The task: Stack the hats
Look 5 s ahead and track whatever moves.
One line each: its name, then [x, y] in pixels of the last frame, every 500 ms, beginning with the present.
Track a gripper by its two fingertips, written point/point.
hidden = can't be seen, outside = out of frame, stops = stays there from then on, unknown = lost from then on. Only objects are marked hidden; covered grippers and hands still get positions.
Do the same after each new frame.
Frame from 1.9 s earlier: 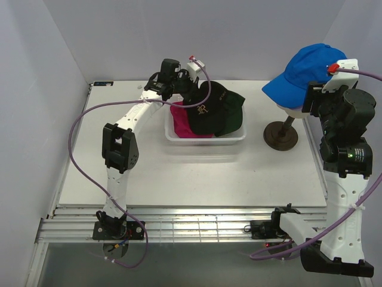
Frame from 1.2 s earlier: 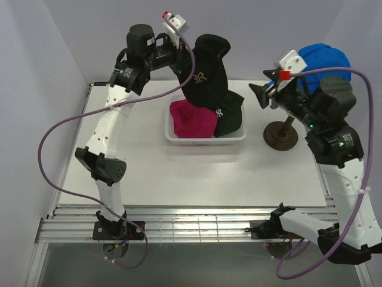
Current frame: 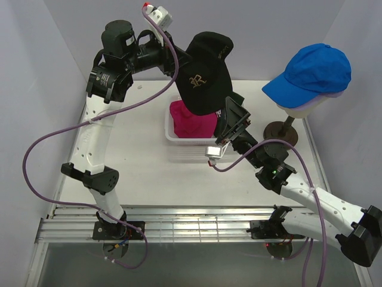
black cap with gold R: [205, 74] [204, 75] [210, 74] [247, 37] [295, 25] [340, 43] [327, 57] [322, 64] [321, 67] stops
robot's left gripper: [192, 57]/[192, 57] [192, 58]/[192, 58] [170, 44]/[189, 58] [153, 34]/[175, 52] [159, 43]/[178, 61] [162, 46]/[180, 64] [163, 48]/[181, 67] [164, 49]/[181, 67] [167, 54]/[184, 72] [170, 55]/[186, 74] [181, 47]/[193, 61]
robot's right gripper: [221, 105]/[225, 98] [215, 98]/[215, 97] [224, 90]/[225, 89] [243, 57]/[244, 56] [339, 34]/[339, 34] [326, 58]/[327, 58] [309, 72]/[309, 71] [305, 81]/[305, 81] [304, 85]/[307, 81] [291, 93]/[307, 77] [247, 116]/[261, 98]

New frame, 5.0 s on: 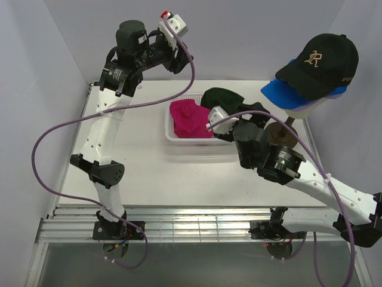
black cap with gold R: [319, 66] [319, 66] [319, 66] [319, 66] [319, 65] [319, 63] [321, 61] [321, 61] [319, 62] [315, 67] [313, 70]
robot's left gripper: [183, 44]/[194, 57] [262, 63]/[264, 78] [289, 78]/[287, 95] [294, 75]/[292, 90] [293, 77]/[292, 84] [291, 78]/[291, 79] [292, 73]/[292, 74] [289, 77]/[289, 77] [285, 82]/[285, 83] [281, 85]/[281, 86] [275, 88]/[274, 89]
robot's right gripper: [244, 120]/[258, 102] [227, 174]/[236, 155] [223, 174]/[233, 155] stops

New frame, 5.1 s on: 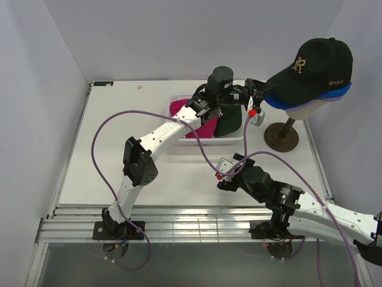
pink cap: [193, 119] [193, 119] [193, 119] [193, 119] [193, 119] [193, 119] [193, 119] [193, 120] [193, 121] [188, 106] [186, 88]
dark green NY cap: [223, 112] [223, 112] [223, 112] [223, 112] [223, 112] [223, 112] [223, 112] [223, 112] [221, 112] [221, 112] [215, 114]
robot's left gripper: [274, 89]/[274, 90] [274, 88]/[274, 91] [271, 93]/[269, 100] [266, 89]/[264, 97] [193, 67]/[199, 85] [173, 109]/[183, 118] [172, 114]/[181, 120] [174, 118]/[184, 125] [180, 124]/[180, 124] [188, 92]/[188, 92] [191, 66]/[191, 66]
robot's right gripper: [224, 174]/[234, 157] [224, 174]/[234, 157] [224, 174]/[234, 157] [223, 175]/[233, 157] [220, 175]/[229, 157] [217, 173]/[227, 154] [217, 174]/[226, 156] [218, 174]/[227, 155] [218, 173]/[227, 155] [219, 161]/[230, 143] [211, 142]/[224, 124]

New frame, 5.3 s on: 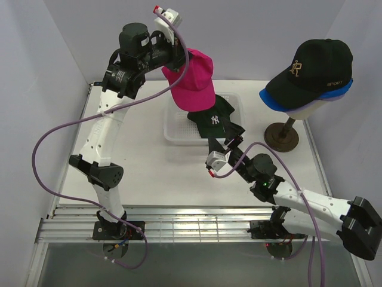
pink cap: [191, 80] [192, 80] [190, 82] [198, 98] [206, 115] [207, 102] [208, 99] [215, 99] [214, 108] [207, 120] [206, 130]
robot's left gripper: [192, 55]/[192, 55] [195, 53]/[195, 53] [194, 58]/[194, 58] [176, 58]/[194, 69] [168, 56]/[176, 64] [188, 85]/[189, 88] [215, 110]/[217, 112] [221, 84]/[223, 86] [211, 123]/[212, 134] [214, 87]/[220, 109] [220, 109]/[220, 109]
robot's right gripper: [208, 133]/[220, 118] [200, 116]/[209, 104] [206, 98]/[206, 97] [221, 101]/[222, 101] [230, 123]/[230, 123] [229, 109]/[229, 109] [226, 106]/[226, 106] [232, 109]/[232, 109] [235, 114]/[235, 114] [228, 119]/[228, 119] [228, 120]/[229, 120]

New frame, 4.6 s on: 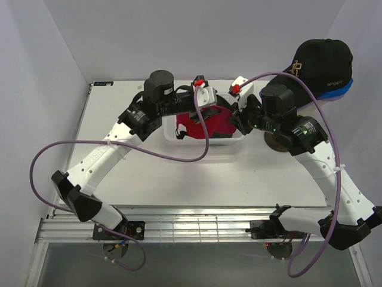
pink cap: [206, 122] [207, 131] [199, 120] [202, 123] [209, 93] [253, 39] [343, 5] [349, 35] [325, 51] [320, 57] [315, 63]
robot's left gripper: [217, 91]/[221, 111] [220, 109]/[220, 109] [200, 93]/[200, 93] [201, 99]/[201, 99] [184, 85]/[197, 107] [163, 93]/[180, 113] [163, 94]/[181, 115] stops
robot's right gripper: [228, 119]/[228, 119] [226, 124]/[233, 116] [225, 130]/[239, 113] [221, 111]/[224, 106] [227, 79]/[227, 79] [257, 15]/[257, 15] [314, 7]/[314, 7] [329, 36]/[329, 36] [300, 62]/[300, 62] [292, 78]/[292, 77] [290, 82]/[290, 82]

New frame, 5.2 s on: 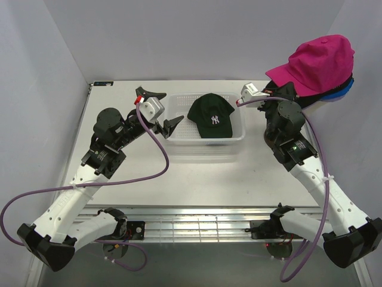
pink cap: [313, 66] [311, 71] stops
dark green NY cap: [212, 116] [212, 116] [212, 116] [212, 116] [212, 116] [212, 116] [212, 116] [212, 116] [212, 116] [210, 97] [207, 72]
robot's left gripper: [166, 94]/[183, 115] [166, 94]/[183, 115] [166, 93]/[183, 114] [166, 93]/[183, 114] [166, 93]/[183, 115] [167, 96]/[183, 116] [179, 93]/[195, 107] [199, 102]/[212, 113] [204, 116]/[204, 116] [207, 101]/[207, 101] [198, 68]/[198, 68]
robot's right gripper: [290, 83]/[290, 83] [281, 101]/[295, 84] [269, 101]/[287, 82] [276, 64]/[305, 49] [315, 54]/[341, 53] [315, 62]/[346, 62] [296, 44]/[328, 38] [266, 78]/[293, 61] [265, 79]/[292, 62] [266, 80]/[291, 63] [222, 94]/[236, 75]

